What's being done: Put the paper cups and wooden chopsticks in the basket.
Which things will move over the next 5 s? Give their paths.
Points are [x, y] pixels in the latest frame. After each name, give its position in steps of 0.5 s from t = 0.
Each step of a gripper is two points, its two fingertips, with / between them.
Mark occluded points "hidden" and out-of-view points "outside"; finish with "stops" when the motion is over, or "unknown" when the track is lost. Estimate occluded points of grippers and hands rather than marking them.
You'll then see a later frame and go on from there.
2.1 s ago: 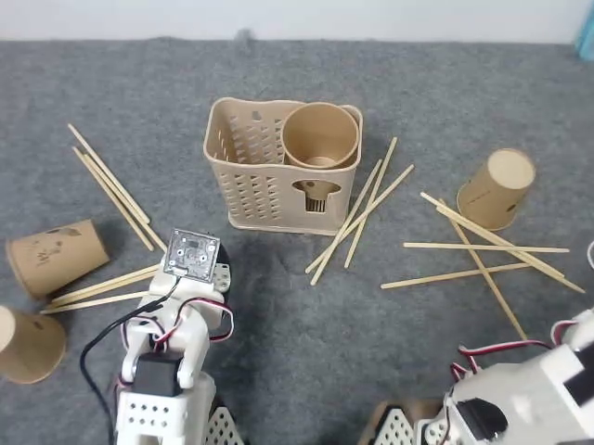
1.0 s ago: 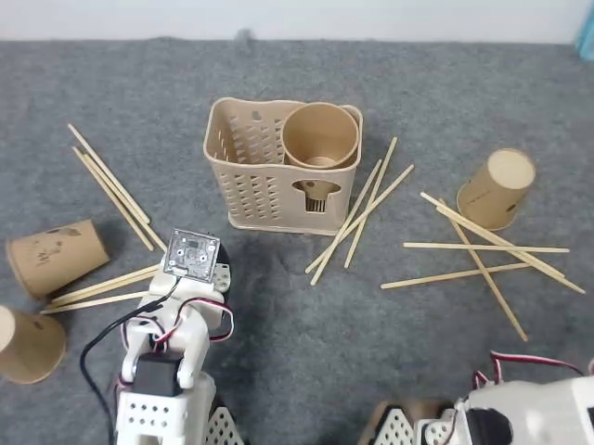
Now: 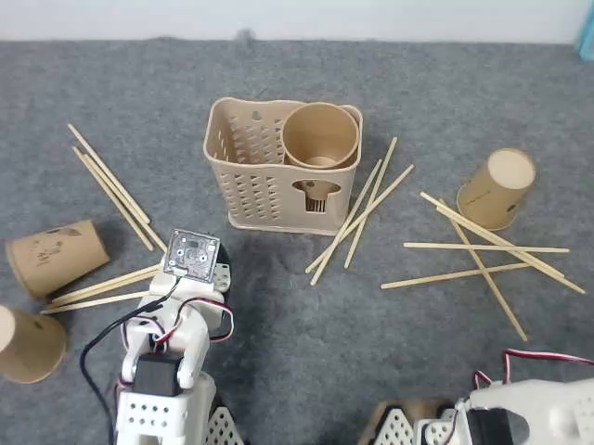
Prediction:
brown paper cup: hidden hidden hidden hidden [340, 90] [343, 124] [337, 129] [315, 124] [319, 134] stops
right gripper: outside outside outside outside [364, 98]/[373, 98] [363, 128]/[373, 128] [360, 131]/[372, 129] [359, 128]/[384, 119] [401, 155]/[429, 147] [456, 165]/[484, 164] [511, 176]/[538, 180]

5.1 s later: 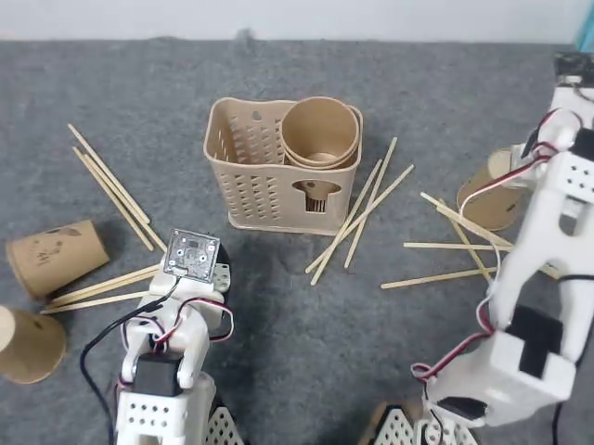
brown paper cup: [496, 189] [519, 193] [556, 219] [563, 225] [562, 225] hidden hidden hidden hidden hidden hidden
right gripper: [522, 178]/[549, 184] [557, 190]/[582, 200] outside outside [527, 153]/[552, 162] outside outside outside outside outside outside

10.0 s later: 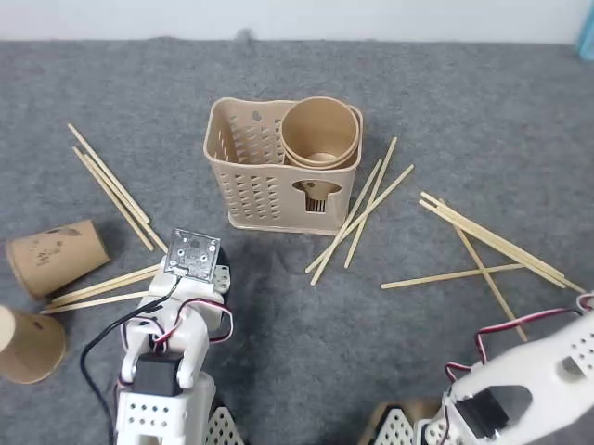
brown paper cup: hidden hidden hidden [514, 85] [384, 68] [349, 80] [335, 98] hidden hidden [318, 131] [318, 131]
right gripper: outside outside outside [481, 88]/[542, 88] [347, 82]/[404, 63] [313, 105]/[366, 73] [303, 126]/[351, 91] [296, 145]/[341, 108] [311, 129]/[364, 93] [327, 129]/[384, 93] [340, 138]/[389, 105]

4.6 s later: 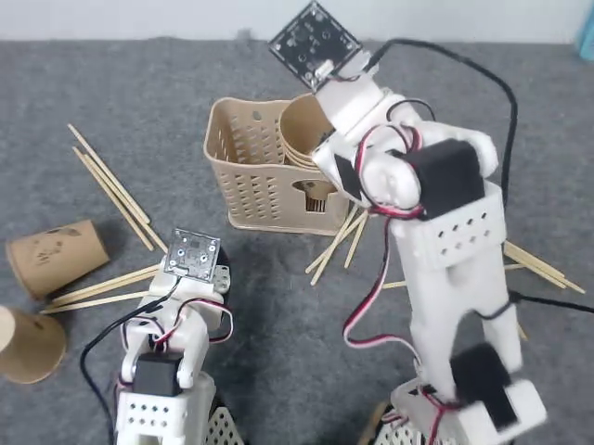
left gripper: [212, 255]/[203, 254] [212, 255]/[203, 254] [212, 255]/[203, 254] [212, 255]/[203, 254] [212, 255]/[203, 254] [212, 255]/[203, 254] [212, 255]/[203, 254] [212, 255]/[203, 254] [167, 247]/[157, 249] [111, 238]/[100, 242] [40, 240]/[29, 248]
right gripper: [329, 135]/[385, 100] [343, 139]/[390, 107] [332, 132]/[374, 107] [320, 124]/[357, 108] [291, 95]/[313, 90] [306, 83]/[325, 80] [423, 124]/[440, 124] [478, 240]/[490, 241] [474, 263]/[485, 264] [463, 261]/[473, 262] [454, 260]/[464, 260]

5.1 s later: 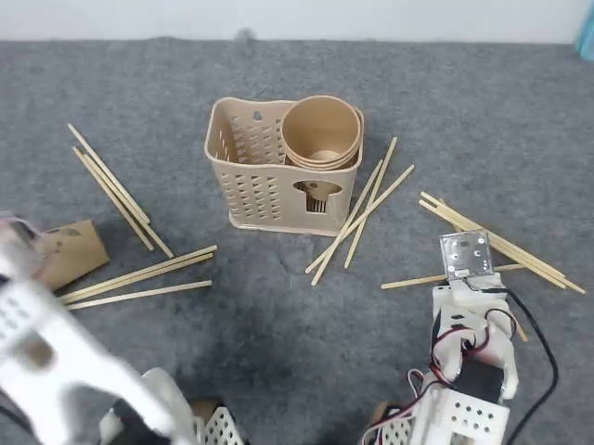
brown paper cup: [57, 258] [57, 258] [56, 253] [74, 260] [79, 256] [78, 257] [69, 249] [69, 243] [78, 242] [96, 212] [117, 185]
wooden chopstick: [113, 198] [113, 198] [113, 198] [113, 198] [113, 198] [113, 198] [113, 198] [113, 198] [113, 198] [121, 190] [122, 188]
wooden chopstick: [128, 206] [128, 206] [128, 206] [128, 206] [128, 206] [128, 206] [128, 206] [128, 206] [128, 206] [137, 198] [139, 197]
left gripper: [14, 250]/[4, 260] [13, 269]/[3, 278] [26, 258]/[14, 267] [45, 248]/[32, 258] [46, 227]/[32, 234] [39, 255]/[23, 261] [29, 258]/[14, 266] [24, 260]/[9, 271] [45, 263]/[29, 274] [72, 225]/[63, 231] [103, 188]/[95, 194]
right gripper: [454, 260]/[463, 260] [452, 260]/[461, 259] [434, 265]/[443, 262] stops

